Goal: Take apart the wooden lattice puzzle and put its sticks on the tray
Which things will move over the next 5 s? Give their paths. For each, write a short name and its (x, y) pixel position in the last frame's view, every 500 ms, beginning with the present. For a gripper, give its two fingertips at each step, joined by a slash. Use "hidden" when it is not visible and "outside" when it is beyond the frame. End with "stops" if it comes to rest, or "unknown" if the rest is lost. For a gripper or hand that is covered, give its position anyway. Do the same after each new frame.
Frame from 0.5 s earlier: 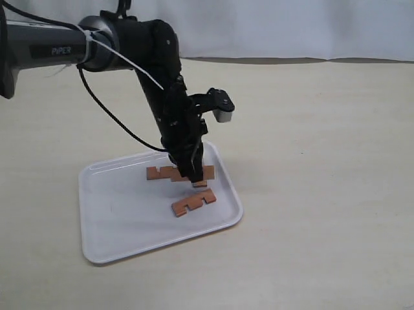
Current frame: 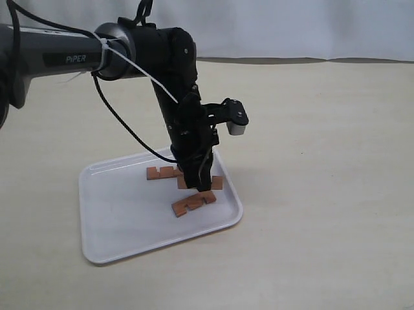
notched wooden stick: (200, 183) (199, 188) (198, 193) (197, 198) stops
robot's left gripper: (206, 190)/(206, 192) (205, 185)/(207, 197) (208, 176)/(213, 194) (182, 179)/(182, 179) (135, 152)/(135, 152) (96, 138)/(96, 138) outside outside outside outside outside

